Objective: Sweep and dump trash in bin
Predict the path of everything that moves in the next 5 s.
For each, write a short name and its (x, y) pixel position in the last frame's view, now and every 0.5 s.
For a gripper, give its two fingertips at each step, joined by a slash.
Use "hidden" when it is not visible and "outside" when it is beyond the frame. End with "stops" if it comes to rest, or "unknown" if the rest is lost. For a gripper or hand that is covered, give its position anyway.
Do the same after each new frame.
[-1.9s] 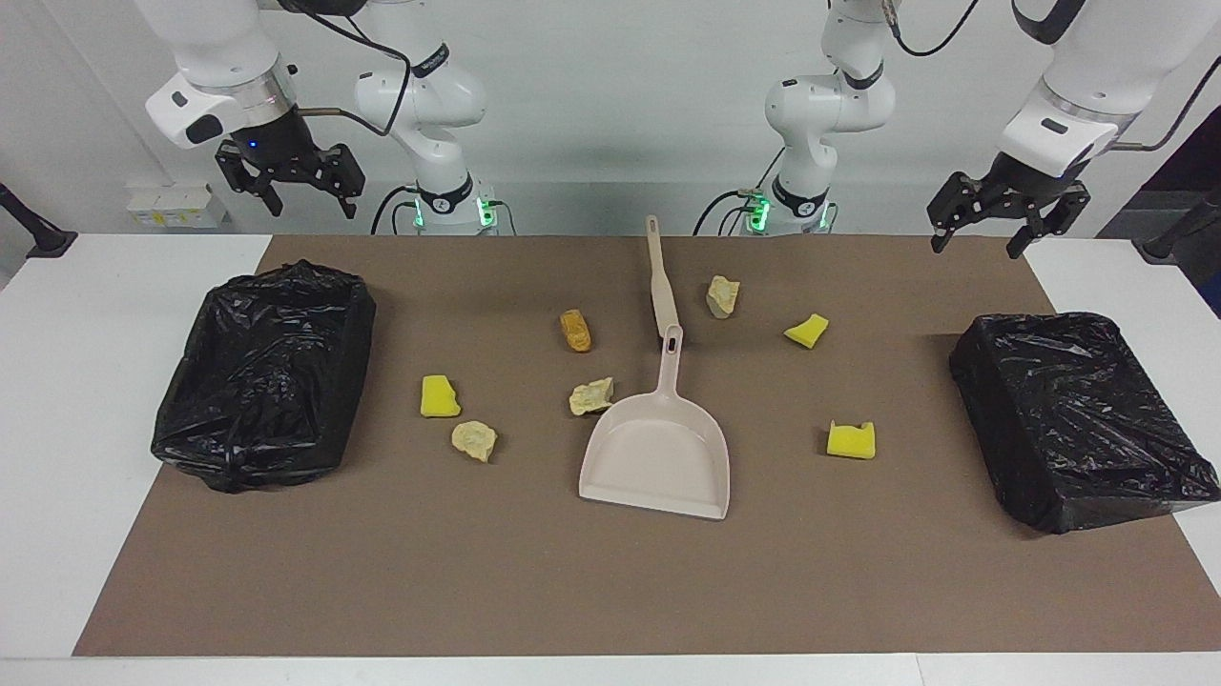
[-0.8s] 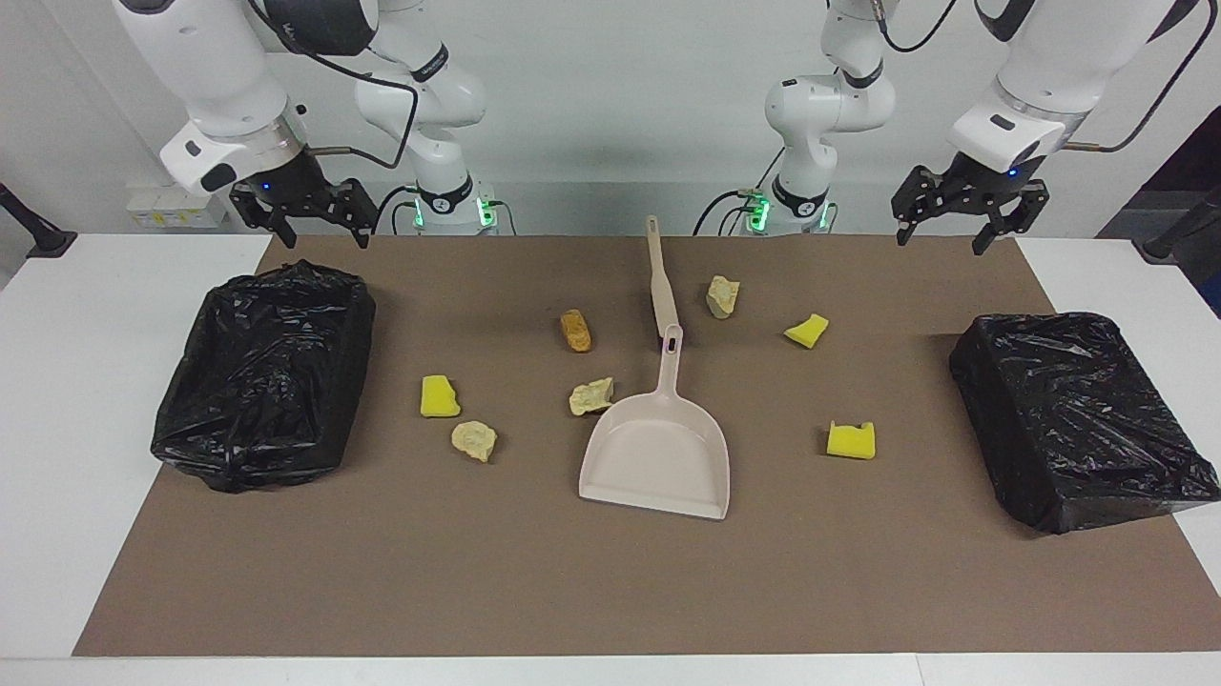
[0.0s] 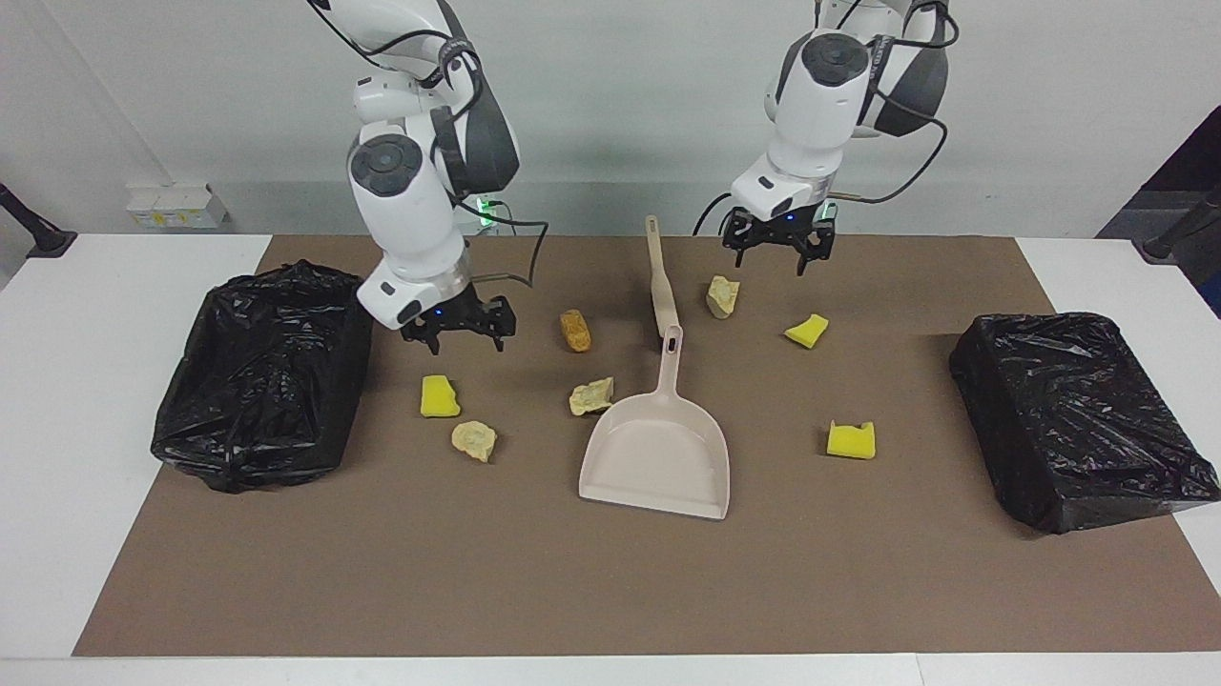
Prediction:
beige hand brush: (660, 282) (660, 282) (660, 284) (660, 292) (665, 292) (659, 295) (666, 294) (682, 276) (725, 283) (778, 329) (846, 368)
pale crumpled lump: (721, 295) (721, 295) (721, 295) (721, 295) (721, 295) (721, 295) (721, 295) (721, 295) (749, 306) (796, 344) (818, 370)
robot's left gripper: (744, 264)/(801, 271) (656, 262)/(704, 265) (630, 249)/(670, 252) (652, 261)/(663, 262) (660, 255)/(666, 256) (652, 254)/(676, 255) (662, 259)/(677, 260) (680, 238)/(693, 239) (728, 236)/(741, 238) (783, 291)/(796, 295) (835, 315)/(849, 317)
robot's right gripper: (435, 348)/(494, 345) (521, 355)/(577, 359) (578, 353)/(632, 360) (570, 360)/(624, 367) (569, 360)/(624, 367) (549, 366)/(602, 373) (548, 363)/(601, 370) (553, 365)/(606, 371) (572, 362)/(624, 367) (622, 343)/(674, 351) (636, 355)/(687, 363)

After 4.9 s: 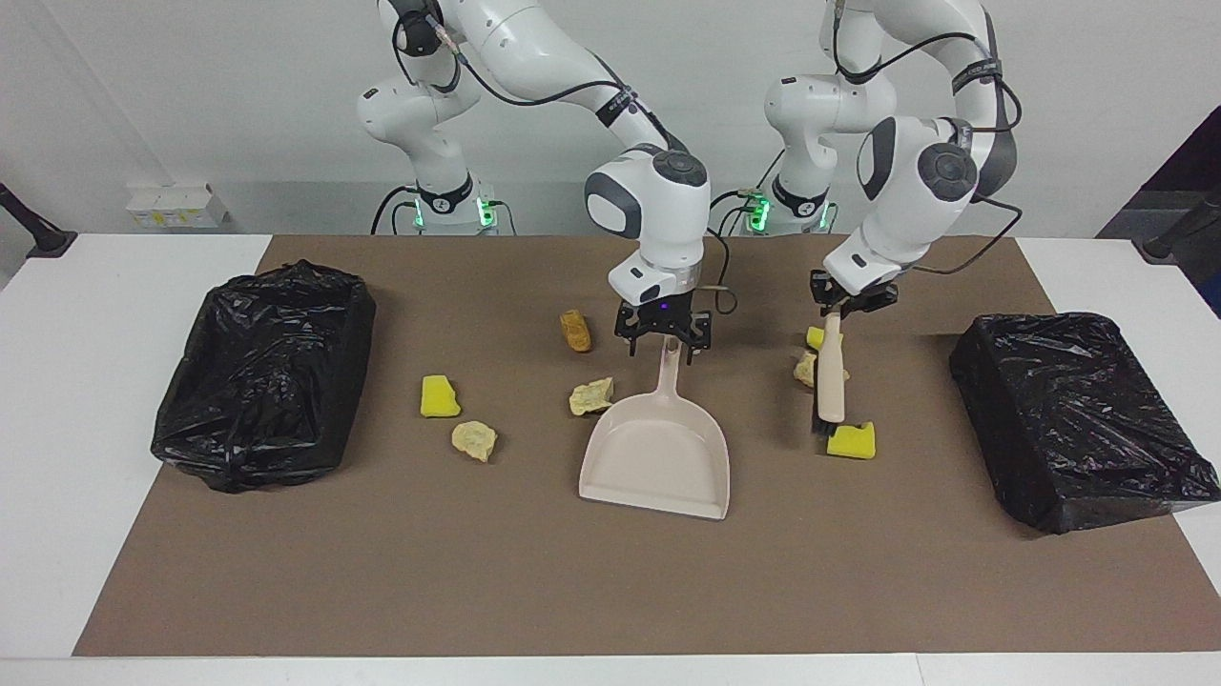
beige dustpan: (656, 442) (656, 442) (653, 452) (629, 458) (606, 431) (606, 394) (617, 373) (621, 372) (619, 378) (611, 379) (609, 379)
beige hand brush: (832, 364) (901, 386) (905, 408) (883, 391) (863, 360) (873, 336) (870, 326) (823, 337) (766, 353) (694, 335) (667, 308)
small yellow sponge piece: (824, 341) (824, 343) (824, 343) (824, 343) (824, 343) (824, 343) (822, 344) (796, 353) (741, 372) hidden (668, 353)
notched yellow sponge piece: (851, 440) (851, 440) (851, 440) (835, 429) (813, 419) (805, 417) (805, 417) (799, 423) (785, 436) stops
pale crumpled lump: (816, 370) (822, 372) (822, 372) (822, 372) (814, 367) (809, 364) (809, 364) (789, 374) (740, 399) (682, 402) (683, 383)
robot's left gripper: (822, 314)/(837, 316) (880, 327)/(895, 328) (892, 362)/(907, 363) (877, 346)/(891, 349) (854, 312)/(868, 316) (856, 290)/(870, 288) (836, 281)/(847, 274) (780, 316)/(791, 310) (736, 324)/(748, 321) (677, 297)/(690, 297) (646, 265)/(659, 266)
robot's right gripper: (635, 353)/(687, 361) (645, 362)/(680, 367) (650, 368)/(668, 369) (585, 379)/(603, 374) (534, 378)/(545, 365) (529, 377)/(531, 361) (550, 361)/(550, 346) (550, 361)/(550, 345) (546, 358)/(550, 343) (539, 352)/(545, 337) (537, 352)/(543, 338)

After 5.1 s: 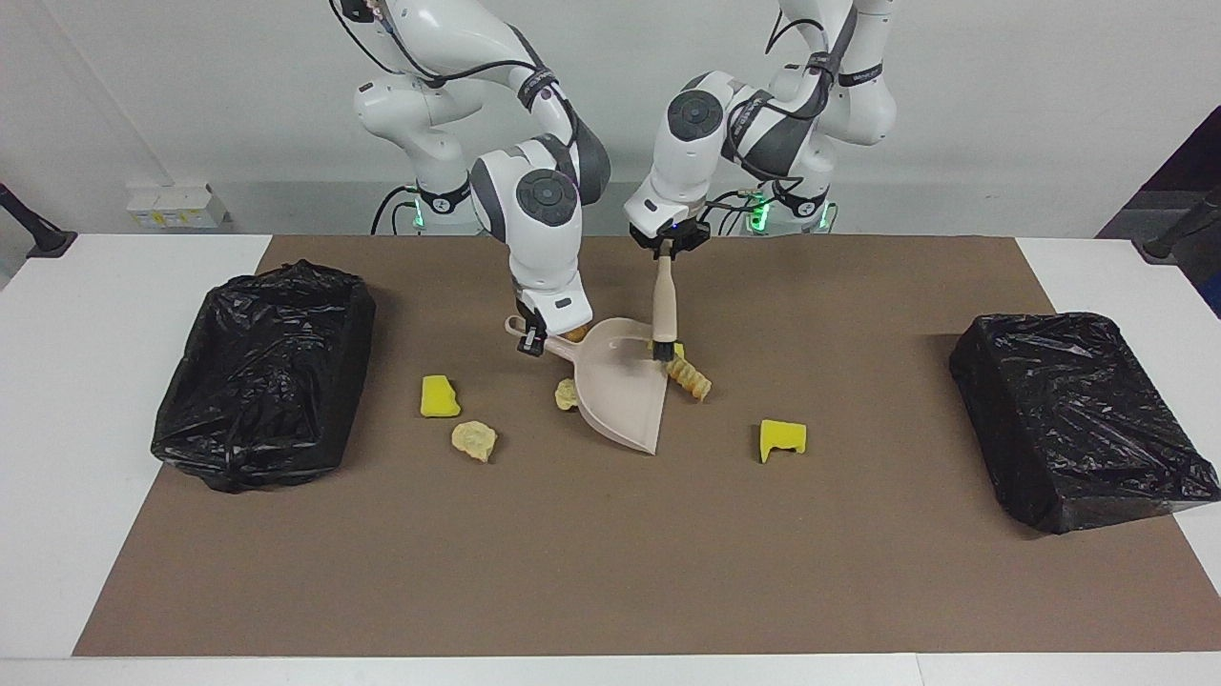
beige dustpan: (609, 379) (609, 379) (609, 379) (609, 379) (607, 379) (602, 377) (599, 375) (608, 383) (583, 390) (478, 387) (387, 378)
beige hand brush: (664, 301) (757, 336) (813, 381) (843, 411) (742, 373) (659, 335) (643, 326) (682, 290) (701, 273) (683, 263) (673, 259)
small yellow sponge piece: (668, 353) (666, 349) (666, 349) (666, 349) (662, 343) (632, 337) (612, 335) (620, 345) (594, 349) (496, 340) (413, 330)
notched yellow sponge piece: (782, 438) (782, 438) (782, 438) (782, 438) (698, 416) (633, 400) (624, 398) (641, 406) (617, 413) (510, 411) (419, 402)
pale crumpled lump: (687, 377) (681, 388) (681, 389) (681, 389) (659, 371) (621, 361) (605, 362) (610, 370) (585, 375) (485, 368) (399, 358)
robot's left gripper: (655, 257)/(669, 258) (733, 288)/(748, 287) (829, 340)/(844, 341) (817, 358)/(832, 359) (728, 318)/(741, 321) (643, 276)/(655, 279) (645, 256)/(659, 257) (672, 229)/(686, 228) (681, 220)/(694, 218) (657, 217)/(669, 216) (652, 220)/(664, 220)
robot's right gripper: (537, 352)/(543, 338) (538, 354)/(543, 339) (536, 355)/(541, 340) (535, 356)/(539, 341) (535, 356)/(540, 341) (531, 356)/(535, 341) (533, 362)/(537, 346) (520, 382)/(521, 366) (460, 391)/(463, 374) (356, 383)/(362, 365) (281, 371)/(289, 353)

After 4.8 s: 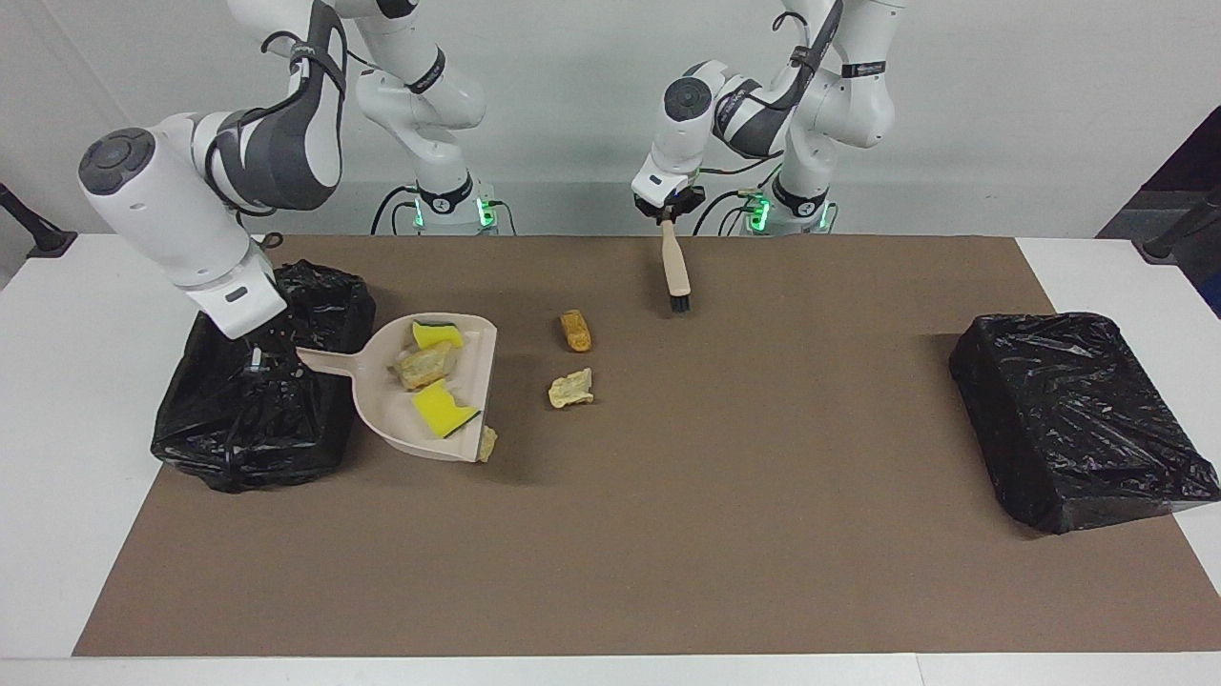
beige dustpan: (412, 385) (339, 366) (259, 344) (199, 320) (188, 300) (236, 317) (409, 411) (495, 448) (591, 453) (644, 462) (650, 458)
small yellow sponge piece: (437, 335) (368, 319) (300, 301) (282, 296) (326, 311) stops
notched yellow sponge piece: (445, 408) (370, 391) (293, 371) (255, 372) (278, 404) stops
pale crumpled lump: (424, 364) (352, 346) (279, 327) (252, 334) (286, 371) stops
robot's left gripper: (656, 222)/(668, 221) (656, 225)/(668, 225) (660, 234)/(676, 234) (660, 250)/(703, 252) (735, 250)/(790, 257) (830, 213)/(896, 222) (858, 220)/(926, 229) (873, 221)/(941, 230) (873, 220)/(942, 229) (877, 222)/(945, 230) (873, 238)/(942, 247)
robot's right gripper: (310, 378)/(317, 359) (202, 348)/(212, 331) (110, 300)/(122, 283) (100, 293)/(111, 275) (59, 241)/(72, 223) (186, 273)/(207, 260) (372, 321)/(394, 315) (523, 364)/(543, 362) (626, 370)/(645, 370) (641, 379)/(659, 380) (636, 376)/(662, 376)

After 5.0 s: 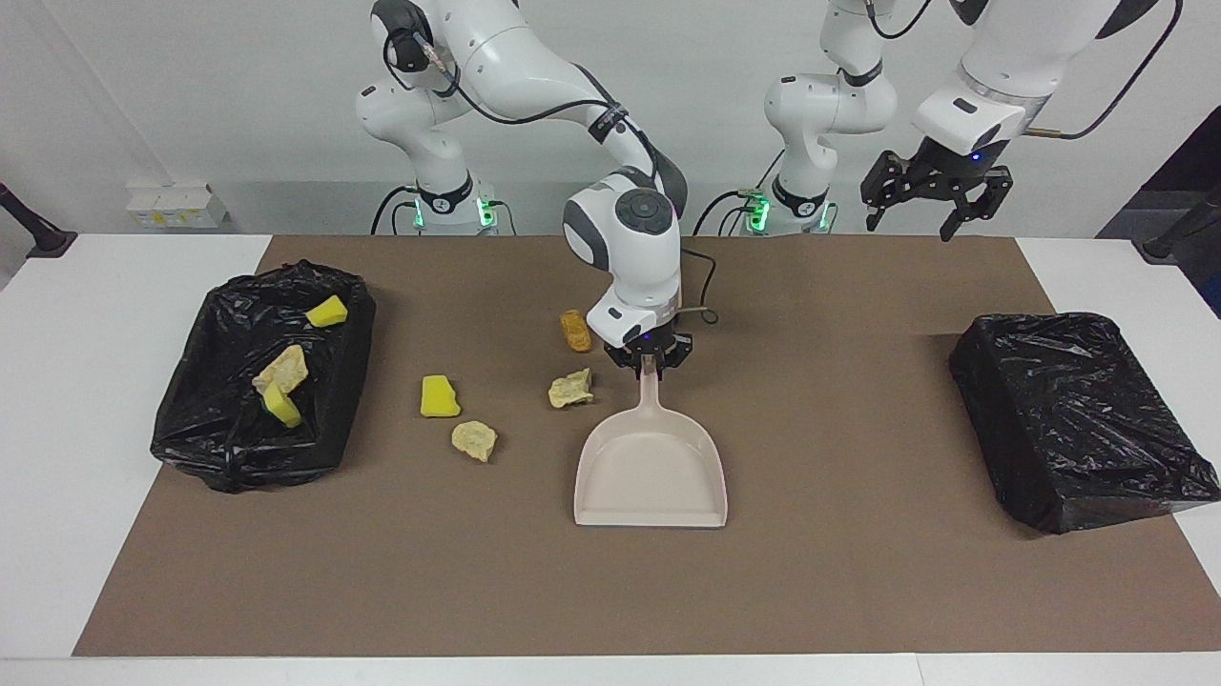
beige dustpan: (651, 457) (652, 457) (653, 457) (653, 457) (646, 458) (651, 453) (702, 423) (716, 410) (745, 382) (724, 371) (720, 369)
robot's left gripper: (872, 242)/(941, 252) (809, 295)/(875, 310) (704, 370)/(763, 385) (636, 373)/(688, 385) (631, 379)/(678, 389) (667, 380)/(685, 386) (760, 349)/(775, 361) (804, 340)/(814, 355) (811, 348)/(817, 364) (790, 341)/(795, 357) (786, 339)/(791, 355)
robot's right gripper: (634, 376)/(664, 376) (603, 353)/(656, 354) (561, 298)/(613, 299) (543, 275)/(591, 274) (554, 267)/(602, 265) (562, 263)/(609, 259) (599, 245)/(645, 240) (647, 239)/(689, 238) (659, 236)/(692, 235) (664, 235)/(677, 235) (650, 242)/(662, 243)

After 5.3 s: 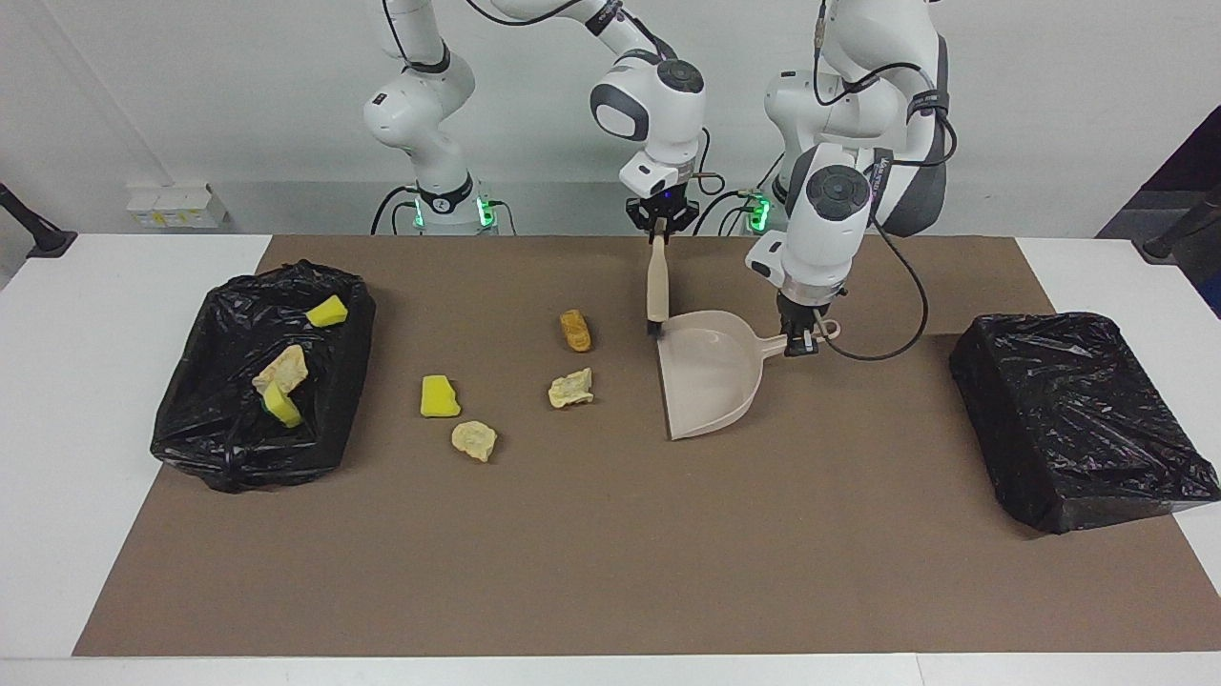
beige dustpan: (721, 370) (697, 357) (682, 353) (681, 353) (681, 353) (682, 355) (687, 358) (685, 357) (685, 352) (685, 343) (683, 337)
beige hand brush: (656, 278) (533, 336) (398, 388) (438, 394) (502, 393) (585, 368) (647, 337) (661, 323) (558, 334) (541, 328) (603, 320)
square yellow sponge piece: (439, 396) (439, 396) (439, 396) (474, 396) (526, 392) (607, 371) (674, 349) (692, 336) (665, 358) (656, 349) (653, 343)
pale crumpled lump: (570, 389) (570, 389) (570, 389) (570, 389) (580, 385) (634, 362) (691, 335) (697, 335) (684, 345) (683, 337) (681, 333)
rounded pale lump: (473, 440) (473, 440) (473, 440) (498, 438) (542, 432) (625, 413) (647, 408) (645, 396) (641, 394) (632, 384) (626, 379)
orange-brown nugget: (574, 330) (574, 330) (574, 330) (574, 330) (574, 330) (579, 328) (603, 322) (593, 333) (595, 337) (599, 336) (622, 332)
robot's left gripper: (777, 334)/(783, 349) (754, 317)/(760, 331) (740, 311)/(747, 325) stops
robot's right gripper: (610, 248)/(623, 248) (504, 302)/(518, 303) (390, 340)/(405, 340) (405, 344)/(419, 343) (478, 353)/(492, 351) (560, 328)/(572, 324) (629, 293)/(641, 288) (618, 275)/(630, 270) (530, 292)/(544, 289) (529, 282)/(541, 279) (598, 281)/(610, 278)

